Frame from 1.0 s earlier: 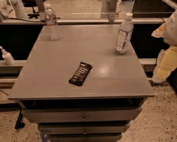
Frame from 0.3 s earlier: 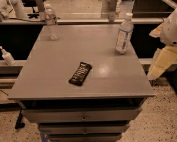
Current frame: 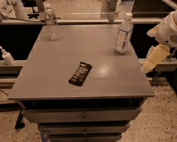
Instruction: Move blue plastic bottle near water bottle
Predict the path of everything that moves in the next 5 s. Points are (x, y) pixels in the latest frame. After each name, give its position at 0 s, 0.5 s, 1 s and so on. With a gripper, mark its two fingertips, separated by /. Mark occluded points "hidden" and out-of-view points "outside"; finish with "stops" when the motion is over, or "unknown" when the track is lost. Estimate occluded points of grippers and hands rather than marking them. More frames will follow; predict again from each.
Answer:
clear plastic bottle with blue label: (124, 35) (124, 35) (124, 35) (124, 35) (124, 35) (125, 33) (123, 28) (119, 23) (116, 22) (102, 22) (92, 21)
robot gripper with yellow fingers: (143, 71)/(147, 33) (134, 60)/(144, 28) (126, 51)/(141, 23) (122, 45)/(140, 22) (119, 40)/(135, 25) (121, 37)/(129, 29) (119, 31)/(124, 26) (115, 27)/(120, 22) (111, 26)/(116, 21) (98, 25)/(103, 20) (88, 25)/(93, 19)

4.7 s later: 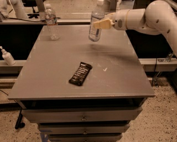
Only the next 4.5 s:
clear plastic bottle with blue label: (97, 22) (89, 21) (81, 21) (75, 21) (71, 22) (67, 24) (66, 24) (66, 24) stops
robot gripper with yellow fingers: (93, 25)/(98, 19) (86, 25)/(90, 19) (78, 25)/(82, 19) (71, 25)/(75, 19) (68, 26)/(71, 19) (64, 27)/(68, 20) (63, 27)/(66, 21) (63, 27)/(67, 21) (62, 30)/(68, 20) (64, 33)/(70, 18)

